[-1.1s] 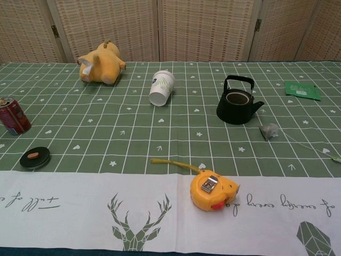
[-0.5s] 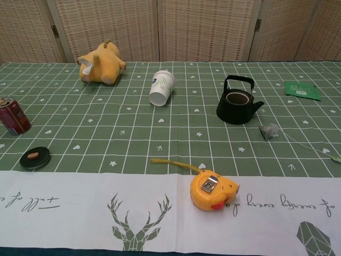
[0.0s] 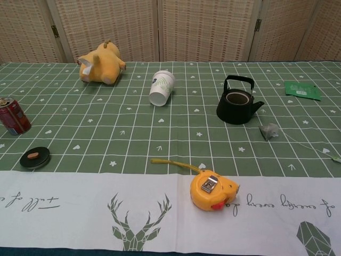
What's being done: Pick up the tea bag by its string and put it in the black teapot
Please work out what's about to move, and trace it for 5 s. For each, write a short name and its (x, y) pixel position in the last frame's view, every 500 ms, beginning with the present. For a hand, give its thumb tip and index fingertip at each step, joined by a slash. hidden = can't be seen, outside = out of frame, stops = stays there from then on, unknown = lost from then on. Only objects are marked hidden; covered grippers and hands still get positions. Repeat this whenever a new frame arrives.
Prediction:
pyramid tea bag with string: (270, 131) (270, 131) (270, 131) (270, 131) (270, 131) (270, 131) (270, 131) (270, 131) (303, 127) (274, 86) (274, 91)
robot hand: outside (340, 155)/(337, 139) (340, 158)/(337, 144) (340, 163)/(334, 151) (340, 164)/(333, 156) (340, 164)/(337, 158) (340, 162)/(340, 158) (340, 141)/(340, 135) (340, 54)/(340, 47) (321, 16)/(323, 10) (281, 17)/(283, 11)

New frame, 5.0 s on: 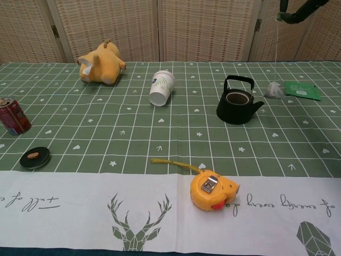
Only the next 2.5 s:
pyramid tea bag with string: (274, 91) (257, 90) (242, 92) (232, 100) stops
robot hand: (281, 17)/(283, 11) (261, 22)/(263, 17) (243, 30)/(243, 24) (237, 53)/(236, 48) (252, 91)/(246, 81) (254, 109)/(229, 78)

